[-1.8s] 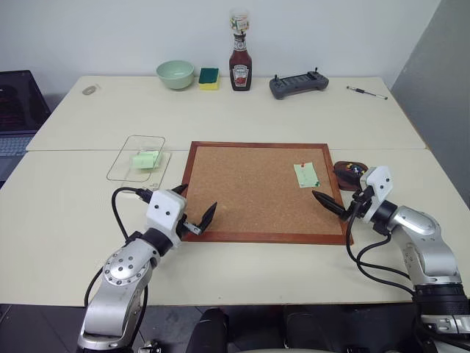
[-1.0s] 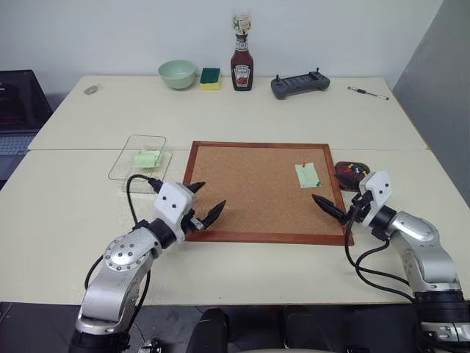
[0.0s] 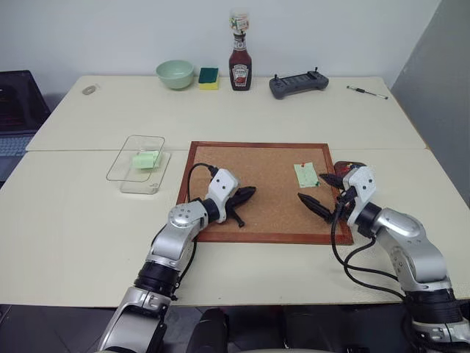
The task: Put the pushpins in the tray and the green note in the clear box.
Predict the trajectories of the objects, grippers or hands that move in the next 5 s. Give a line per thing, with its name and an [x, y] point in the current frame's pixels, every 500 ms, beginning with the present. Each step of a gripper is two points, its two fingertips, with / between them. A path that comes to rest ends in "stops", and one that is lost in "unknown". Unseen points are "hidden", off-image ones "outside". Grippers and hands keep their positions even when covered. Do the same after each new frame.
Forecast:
red pushpin: [303, 165] [303, 165] [303, 165] [303, 165] [301, 159] [317, 150] [348, 164] [349, 171] [347, 172] [346, 174] hidden
right gripper: [297, 193]/[319, 174] [294, 171]/[315, 157] [297, 167]/[310, 157] [300, 166]/[304, 162] [298, 159]/[301, 156] [315, 149]/[317, 147] [347, 165]/[349, 162] [347, 173]/[351, 168] [337, 177]/[347, 165] [317, 185]/[335, 168] [311, 188]/[324, 174]

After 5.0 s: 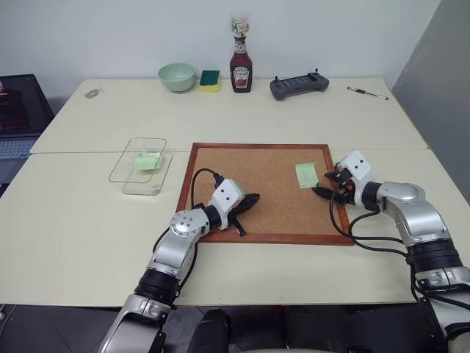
green pushpin: [317, 184] [318, 183] [317, 178] [342, 173] [358, 174] hidden hidden hidden [362, 174] [362, 174] hidden
green paper note: [306, 175] [307, 175] [306, 174] [309, 176] [309, 176] [309, 176] [309, 176] [309, 176] [309, 176] [309, 176] [311, 160]
right gripper: [311, 188]/[324, 174] [314, 186]/[321, 178] [315, 178]/[317, 175] [340, 174]/[342, 171] [356, 175]/[359, 172] [344, 182]/[350, 175] [325, 189]/[337, 177] [303, 196]/[318, 180] [298, 191]/[308, 181] [300, 185]/[302, 183] [303, 168]/[305, 166]

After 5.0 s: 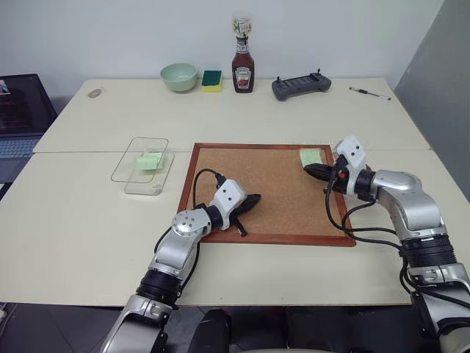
green paper note: [311, 160] [301, 166] [297, 164] [291, 166] [285, 169] [280, 171] [279, 172] [285, 169] [290, 164] [284, 154] [281, 147]
left gripper: [261, 194]/[261, 196] [255, 191]/[263, 200] [250, 176]/[268, 196] [267, 152]/[274, 185] [279, 158]/[281, 191] [284, 168]/[286, 188] [284, 174]/[286, 180] [286, 175]/[287, 177] [287, 175]/[289, 177] [285, 176]/[285, 179] [276, 164]/[277, 167]
right gripper: [303, 168]/[305, 166] [296, 174]/[298, 171] [292, 175]/[293, 173] [286, 177]/[288, 175] [281, 179]/[283, 176] [279, 179]/[281, 176] [279, 175]/[280, 172] [283, 162]/[284, 160] [289, 149]/[290, 147] [292, 142]/[294, 140] [295, 137]/[296, 135]

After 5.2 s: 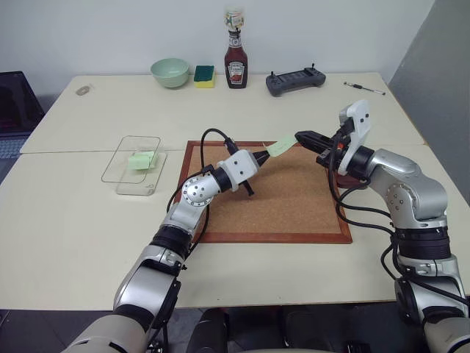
green paper note: [281, 146] [281, 150] [278, 152] [272, 155] [270, 154] [270, 152] [276, 155] [282, 151] [276, 139] [263, 129] [246, 135]
left gripper: [269, 152]/[270, 154] [246, 132]/[262, 146] [252, 132]/[274, 151] [275, 135]/[292, 163] [278, 139]/[289, 159] [281, 150]/[282, 152] [285, 159]/[287, 160] [288, 163]/[289, 165] [276, 150]/[277, 152] [253, 137]/[255, 140] [250, 146]/[251, 149]
right gripper: [295, 136]/[296, 134] [293, 136]/[295, 134] [289, 138]/[291, 136] [283, 143]/[285, 140] [279, 145]/[281, 143] [280, 145]/[281, 143] [276, 143]/[277, 141] [286, 129]/[288, 126] [290, 128]/[291, 125] [288, 135]/[290, 132] [291, 137]/[293, 134]

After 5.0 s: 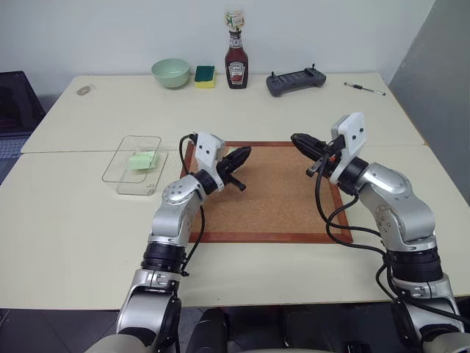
green paper note: [246, 135] [235, 151] [232, 158] [232, 159] stops
left gripper: [250, 146]/[251, 149] [260, 152]/[261, 154] [268, 155]/[269, 158] [271, 158]/[272, 160] [269, 157]/[270, 160] [223, 142]/[232, 149] [207, 139]/[225, 149] [209, 142]/[231, 153] [220, 147]/[238, 156] [226, 151]/[239, 157] [231, 161]/[237, 165]
right gripper: [291, 137]/[293, 134] [324, 142]/[326, 139] [339, 157]/[345, 151] [342, 166]/[352, 156] [342, 174]/[358, 158] [295, 179]/[314, 159] [274, 181]/[292, 161] [263, 183]/[281, 162] [262, 186]/[281, 165] stops

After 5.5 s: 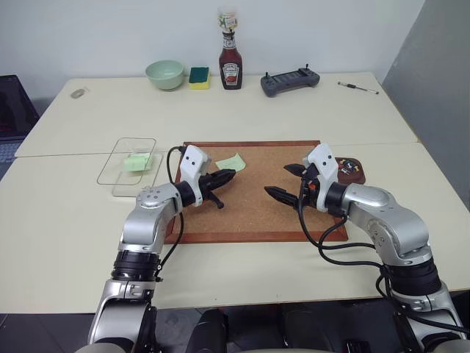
green paper note: [231, 163] [233, 164] [234, 164] [235, 164] [238, 163] [240, 161] [244, 159] [246, 157] [202, 155] [158, 154] [132, 153]
left gripper: [235, 170]/[236, 172] [227, 163]/[239, 164] [219, 157]/[239, 156] [222, 170]/[240, 167] [226, 165]/[243, 163] [229, 161]/[243, 160] [234, 158]/[242, 158] [237, 155]/[240, 156] [193, 153]/[196, 154] [150, 152]/[153, 153] [123, 151]/[126, 152]
right gripper: [264, 188]/[283, 167] [265, 187]/[284, 166] [267, 187]/[285, 166] [267, 187]/[286, 166] [267, 187]/[286, 166] [267, 187]/[286, 166] [267, 187]/[286, 167] [267, 188]/[286, 167] [251, 183]/[269, 161] [236, 178]/[252, 155] [227, 176]/[242, 152]

